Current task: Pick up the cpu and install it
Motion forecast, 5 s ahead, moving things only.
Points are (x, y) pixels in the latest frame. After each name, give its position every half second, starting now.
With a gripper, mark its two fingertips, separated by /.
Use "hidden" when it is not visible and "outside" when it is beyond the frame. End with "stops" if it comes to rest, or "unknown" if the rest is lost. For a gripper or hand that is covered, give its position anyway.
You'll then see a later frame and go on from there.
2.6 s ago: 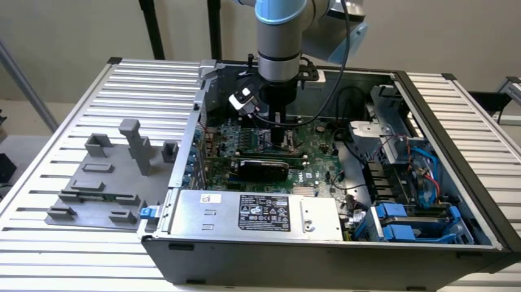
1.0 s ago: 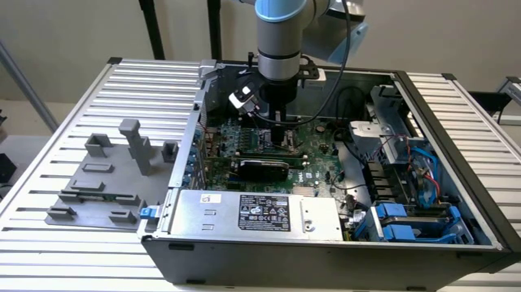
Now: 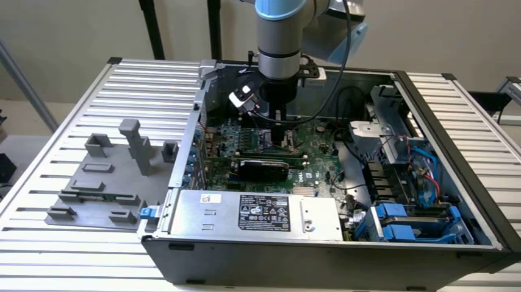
gripper: (277, 145)/(276, 129) (277, 144)/(276, 130) (276, 141)/(276, 134) (276, 138)/(276, 138) (276, 139)/(276, 139) stops

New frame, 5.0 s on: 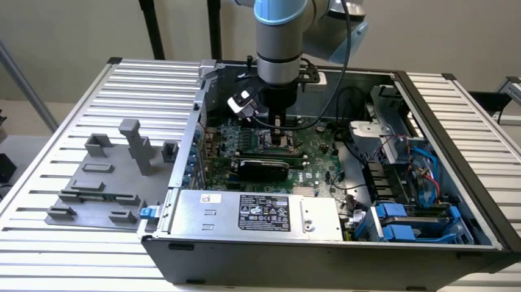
gripper: (276, 143)/(276, 143) (276, 140)/(276, 140) (277, 139)/(277, 139) (277, 139)/(277, 139) (277, 139)/(277, 139) (278, 138)/(278, 138) (285, 135)/(285, 134) (296, 129)/(296, 128) (307, 124)/(307, 124) (318, 124)/(318, 124) (327, 124)/(327, 124)

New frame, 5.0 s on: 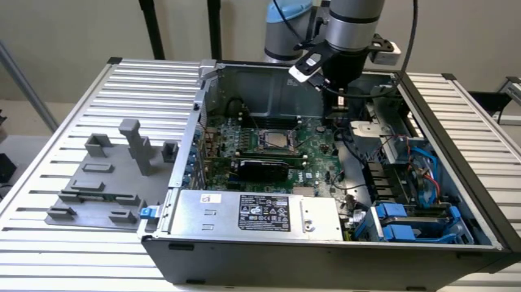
metal CPU socket retention frame: (302, 134) (302, 134) (302, 134) (302, 134) (302, 133) (301, 132) (296, 131) (291, 130) (282, 136) (277, 140) (277, 140)
gripper: (327, 124)/(327, 124) (328, 124)/(328, 124) (327, 125)/(327, 125) (326, 128)/(326, 128) (323, 130)/(323, 130) (317, 130)/(317, 130) (310, 129)/(310, 129) (301, 129)/(301, 128) (291, 129)/(291, 128) (279, 129)/(279, 129) (268, 130)/(268, 130)

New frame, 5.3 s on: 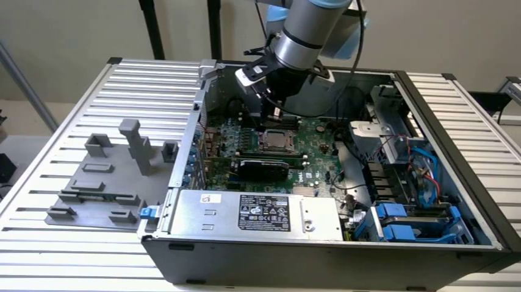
gripper: (261, 131)/(261, 130) (253, 130)/(253, 130) (252, 130)/(252, 130) (252, 130)/(252, 130) (252, 130)/(252, 130) (250, 130)/(250, 130) (246, 131)/(246, 130) stops

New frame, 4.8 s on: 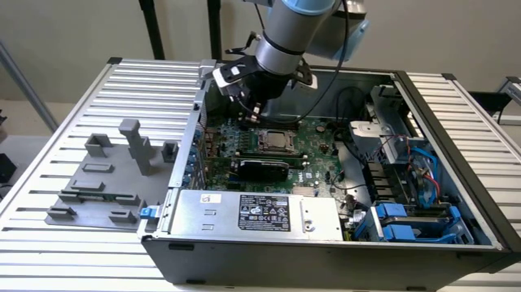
gripper: (244, 129)/(244, 129) (241, 129)/(241, 129) (241, 127)/(241, 126) (241, 123)/(241, 123) (242, 121)/(242, 121) (243, 120)/(244, 120) (244, 119)/(244, 119) (242, 115)/(242, 115) (239, 111)/(240, 111) stops

